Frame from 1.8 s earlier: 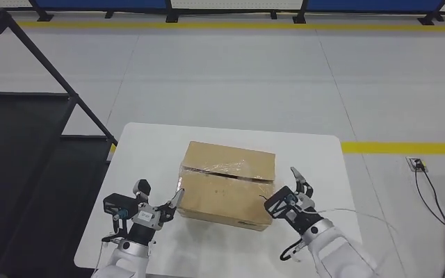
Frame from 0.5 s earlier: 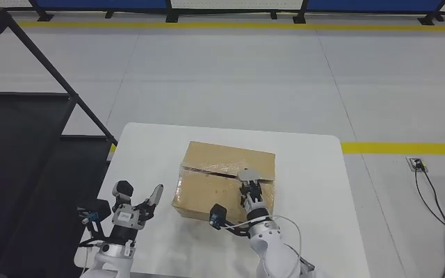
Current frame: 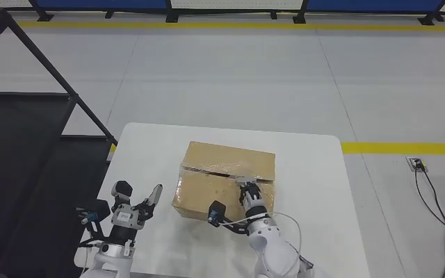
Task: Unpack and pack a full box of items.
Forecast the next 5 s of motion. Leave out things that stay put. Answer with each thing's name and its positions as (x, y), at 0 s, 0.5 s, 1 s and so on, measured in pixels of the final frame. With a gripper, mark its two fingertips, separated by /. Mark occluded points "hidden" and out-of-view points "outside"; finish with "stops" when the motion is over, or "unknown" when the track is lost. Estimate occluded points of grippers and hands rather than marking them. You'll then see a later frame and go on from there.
clear packing tape strip: (218, 169) (219, 169) (221, 170) (223, 170) (225, 171) (228, 172) stops
robot's left gripper: (120, 182)/(162, 186) (125, 180)/(167, 185) (136, 178)/(177, 186) (142, 176)/(184, 185) (147, 175)/(188, 185) (148, 175)/(188, 185) (153, 173)/(194, 185) stops
robot's right gripper: (242, 176)/(242, 176) (250, 172)/(251, 172) (251, 175)/(251, 175) (261, 173)/(261, 173) (259, 172)/(260, 172) (272, 174)/(272, 174) (279, 180)/(280, 180) (278, 181)/(278, 181) (279, 184)/(279, 184) (272, 183)/(286, 188) (288, 173)/(305, 179)

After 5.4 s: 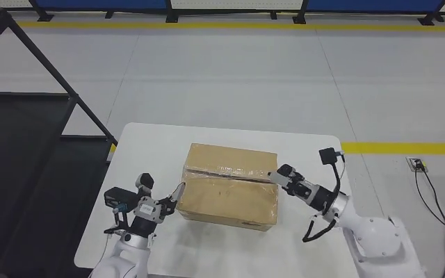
robot's left gripper: (144, 174)/(186, 184) (125, 178)/(168, 184) (125, 178)/(168, 184) (125, 178)/(168, 184) (125, 178)/(168, 184) (125, 178)/(168, 184) (114, 179)/(156, 182) (62, 200)/(102, 187) (54, 207)/(92, 195) (56, 202)/(94, 191) (69, 189)/(109, 182)
robot's right gripper: (270, 174)/(280, 170) (267, 163)/(268, 164) (267, 173)/(267, 173) (267, 177)/(268, 177) (259, 170)/(259, 170) (250, 176)/(251, 176) (234, 175)/(234, 176) (213, 173)/(213, 173) (191, 173)/(191, 173) (181, 174)/(181, 174) (198, 174)/(198, 174)

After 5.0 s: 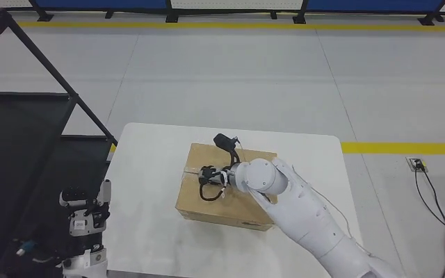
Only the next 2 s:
robot's left gripper: (69, 189)/(109, 182) (79, 184)/(120, 179) (82, 181)/(123, 177) (83, 177)/(127, 174) (96, 165)/(139, 164)
robot's right gripper: (198, 174)/(198, 174) (230, 173)/(230, 173) (259, 173)/(259, 173) (278, 174)/(278, 174) (310, 165)/(310, 166)

